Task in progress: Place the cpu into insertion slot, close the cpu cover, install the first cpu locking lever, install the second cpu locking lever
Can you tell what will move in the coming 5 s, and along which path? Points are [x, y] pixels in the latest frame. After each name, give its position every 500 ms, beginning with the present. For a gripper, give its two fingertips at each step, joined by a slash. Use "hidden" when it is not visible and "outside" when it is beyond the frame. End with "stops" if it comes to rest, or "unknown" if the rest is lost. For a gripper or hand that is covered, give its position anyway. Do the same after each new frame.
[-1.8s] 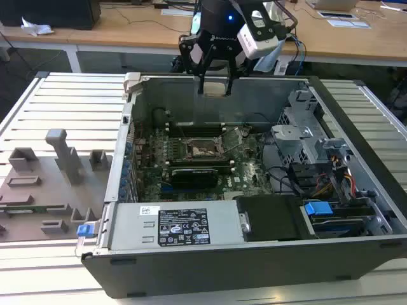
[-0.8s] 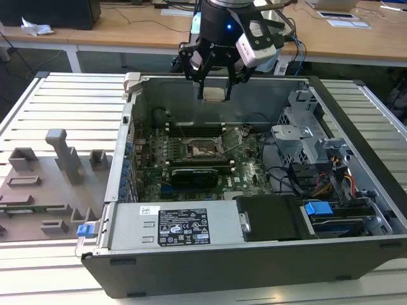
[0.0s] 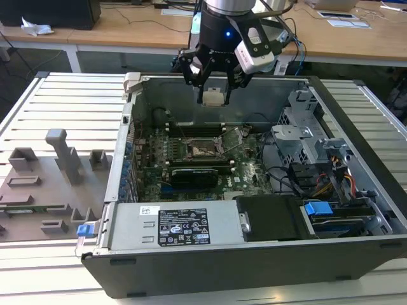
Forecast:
silver cpu chip: [213, 98] [213, 102] [212, 105] [212, 108] [212, 111] [212, 113] [212, 115] [212, 118] [213, 120] [215, 121] [216, 121]
gripper: [224, 102]/[202, 101] [223, 105]/[201, 104] [223, 109]/[201, 108] [223, 113]/[201, 112] [222, 115]/[201, 114] [222, 116]/[201, 115] [222, 118]/[201, 117] [222, 120]/[201, 120] [223, 123]/[202, 122] [224, 124]/[204, 124] [226, 124]/[206, 123]

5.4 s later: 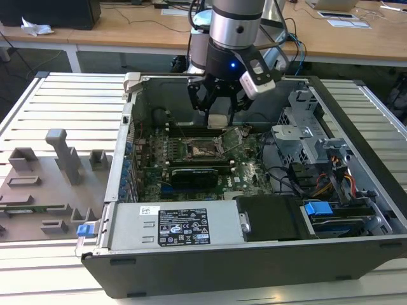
silver cpu chip: [218, 121] [219, 122] [219, 123] [219, 123] [219, 125] [219, 127] [218, 129] [215, 129] stops
gripper: [227, 124]/[207, 124] [229, 124]/[208, 124] [229, 124]/[208, 124] [229, 126]/[208, 125] [229, 127]/[208, 127] [228, 129]/[208, 129] [227, 131]/[207, 131] [225, 131]/[205, 131] [224, 131]/[204, 131] [224, 134]/[204, 134] [223, 135]/[204, 135]

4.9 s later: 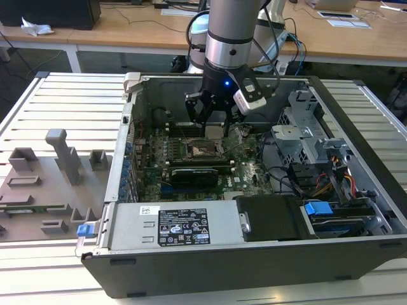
gripper: [223, 135]/[204, 135] [224, 136]/[204, 135] [224, 137]/[204, 135] [224, 137]/[204, 135] [223, 138]/[204, 135] [223, 139]/[204, 135] [223, 140]/[204, 134] [223, 141]/[205, 134] [222, 142]/[205, 134] stops

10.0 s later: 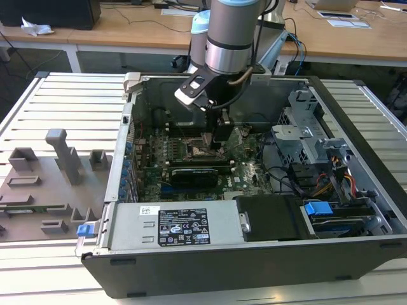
silver cpu chip: [211, 139] [211, 139] [210, 139] [209, 139] [207, 141] [206, 142] [205, 144] [204, 145] stops
gripper: [215, 148]/[210, 135] [214, 148]/[211, 135] [213, 148]/[210, 135] [211, 148]/[208, 135] [209, 150]/[206, 137] [207, 149]/[205, 137] [204, 150]/[201, 138] [203, 152]/[201, 139] [203, 154]/[201, 141] stops

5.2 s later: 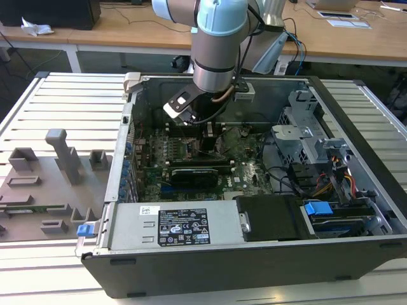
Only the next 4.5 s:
gripper: [203, 156]/[201, 143] [203, 156]/[201, 143] [203, 156]/[201, 142] [203, 156]/[201, 141] [203, 150]/[201, 137] [203, 142]/[202, 138] [203, 131]/[203, 131] [204, 127]/[204, 127] stops

